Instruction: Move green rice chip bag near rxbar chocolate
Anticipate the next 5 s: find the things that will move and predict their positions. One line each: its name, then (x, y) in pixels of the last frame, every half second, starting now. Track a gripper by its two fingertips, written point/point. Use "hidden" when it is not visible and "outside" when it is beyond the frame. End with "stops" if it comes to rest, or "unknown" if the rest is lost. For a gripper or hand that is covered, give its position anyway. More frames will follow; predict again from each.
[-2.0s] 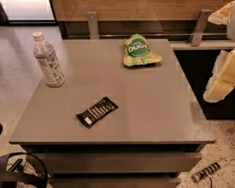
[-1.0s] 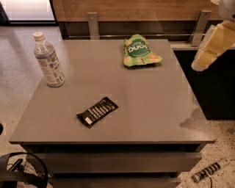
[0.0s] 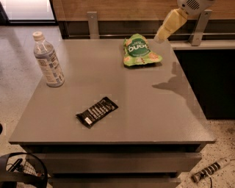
green rice chip bag: (140, 51) (140, 51) (140, 51) (140, 51) (140, 51) (140, 51) (140, 51) (138, 51) (136, 50) stops
robot gripper with yellow fingers: (157, 40)/(185, 3) (149, 45)/(176, 13) (146, 46)/(173, 17) (143, 46)/(170, 18) (135, 46)/(162, 24) (127, 50)/(154, 31) (121, 55)/(147, 39) (123, 54)/(139, 42) (124, 53)/(131, 45) (124, 53)/(129, 47) (124, 53)/(129, 47)

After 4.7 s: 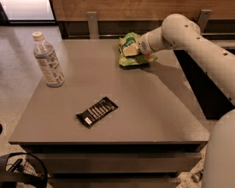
green rice chip bag: (135, 50) (135, 50) (138, 48) (146, 39) (160, 28) (173, 24) (184, 29) (185, 55) (179, 80) (172, 95) (168, 98)
robot gripper with yellow fingers: (124, 53)/(129, 47) (124, 53)/(129, 47) (128, 49)/(132, 44) (136, 40)/(140, 35) (150, 29)/(153, 24) (162, 25)/(166, 19) (171, 30)/(176, 24) (172, 56)/(177, 48) (167, 82)/(173, 71) (162, 97)/(168, 84) (158, 101)/(164, 87)

